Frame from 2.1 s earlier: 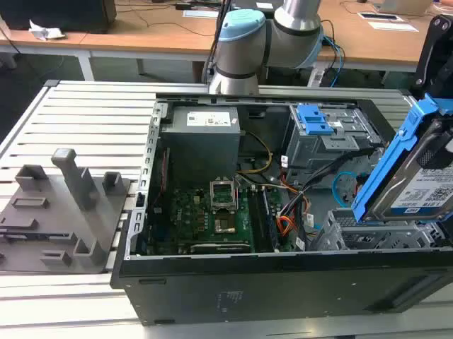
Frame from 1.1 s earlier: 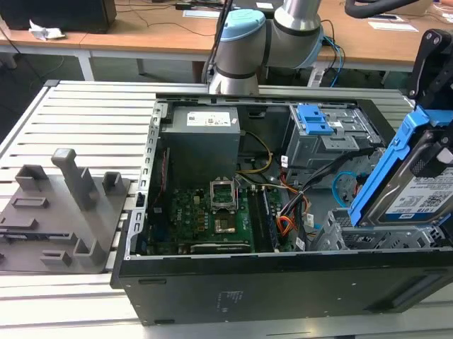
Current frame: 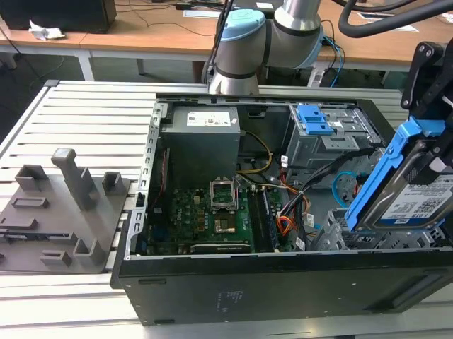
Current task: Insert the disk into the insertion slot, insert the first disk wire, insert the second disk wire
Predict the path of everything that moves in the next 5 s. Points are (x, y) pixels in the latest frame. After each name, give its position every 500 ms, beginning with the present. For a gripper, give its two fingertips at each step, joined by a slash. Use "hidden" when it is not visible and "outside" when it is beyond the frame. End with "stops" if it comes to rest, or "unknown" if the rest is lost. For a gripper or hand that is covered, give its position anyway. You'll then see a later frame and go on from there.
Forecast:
hard drive in blue caddy: (421, 182) (420, 183) (420, 184) (418, 183) (414, 177) (410, 172) (408, 170) (407, 172) (406, 174) (404, 176) (403, 178)
gripper: (402, 156)/(415, 176) (401, 158)/(414, 178) (399, 159)/(413, 179) (398, 159)/(410, 179) (394, 154)/(406, 173) (388, 146)/(400, 164) (387, 147)/(398, 165) (385, 150)/(396, 168) (385, 153)/(396, 171) (384, 155)/(395, 173) (382, 156)/(393, 174)

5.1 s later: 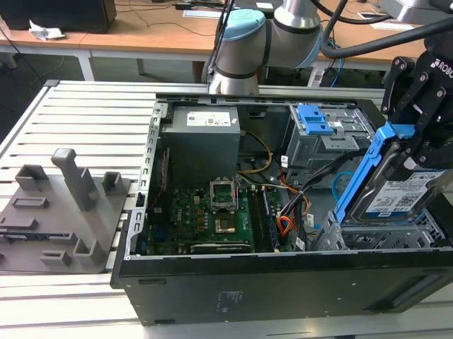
hard drive in blue caddy: (403, 179) (400, 184) (397, 189) (394, 194) (393, 197) (393, 197) (391, 200) (383, 211) (375, 223) (367, 234) (360, 245)
gripper: (382, 157)/(392, 174) (378, 162)/(388, 180) (375, 168)/(385, 185) (372, 172)/(382, 189) (371, 174)/(380, 192) (370, 175)/(380, 192) (370, 175)/(380, 192) (369, 173)/(381, 194) (370, 173)/(381, 194) (375, 183)/(375, 184) (375, 183)/(375, 184)

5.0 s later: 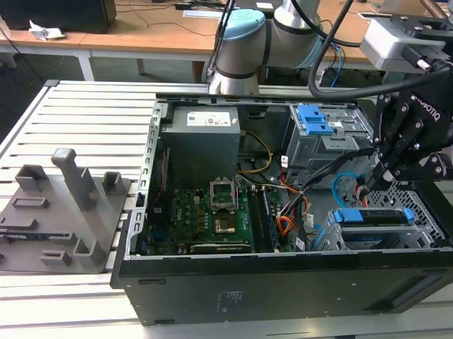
gripper: (375, 183)/(375, 184) (375, 183)/(375, 184) (381, 183)/(381, 184) (379, 187)/(379, 187) (376, 191)/(377, 191) (374, 195)/(374, 195) (378, 198)/(378, 199) (379, 202)/(379, 202) (378, 206)/(378, 206) stops

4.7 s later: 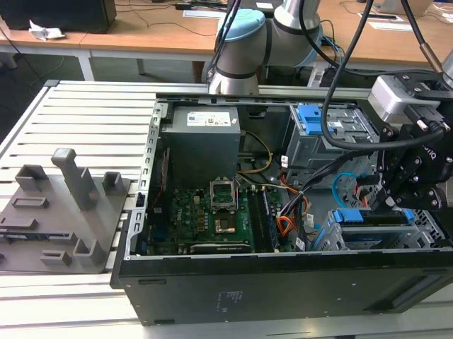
gripper: (378, 206)/(378, 206) (378, 206)/(378, 206) (375, 201)/(381, 212) (380, 200)/(387, 212) (404, 199)/(411, 212) (406, 199)/(414, 212) (401, 190)/(408, 202) (391, 175)/(398, 186) (386, 170)/(392, 180) (376, 171)/(382, 181) (369, 173)/(374, 183)

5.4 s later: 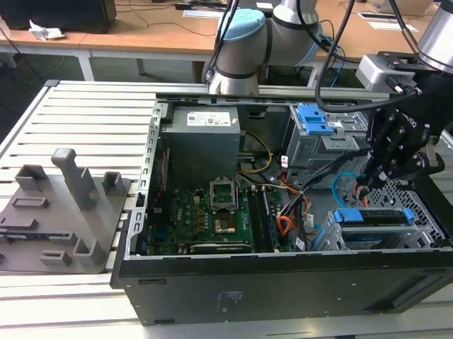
black power connector with red and orange wires: (366, 184) (367, 187) (369, 190) (370, 193) (372, 196) (374, 199) (377, 202) (380, 205) (381, 206) stops
gripper: (368, 174)/(373, 184) (369, 176)/(372, 181) (369, 177)/(371, 181) (371, 180)/(373, 184) (376, 188)/(378, 193) (379, 196)/(382, 201) (383, 200)/(385, 205) (385, 201)/(387, 206) (385, 203)/(388, 208) stops

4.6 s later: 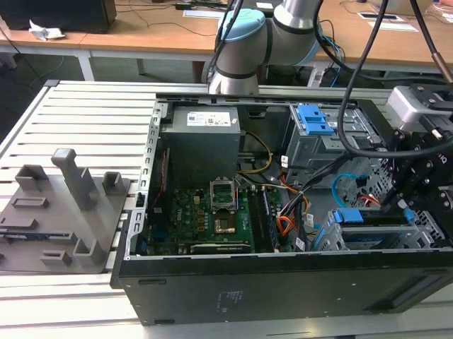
gripper: (388, 203)/(390, 208) (388, 203)/(391, 208) (388, 206)/(391, 211) (388, 207)/(390, 212) (385, 202)/(393, 217) (385, 201)/(394, 218) (390, 194)/(399, 211) (396, 187)/(405, 205) (396, 187)/(406, 204) (401, 195)/(401, 195) (389, 195)/(389, 195)

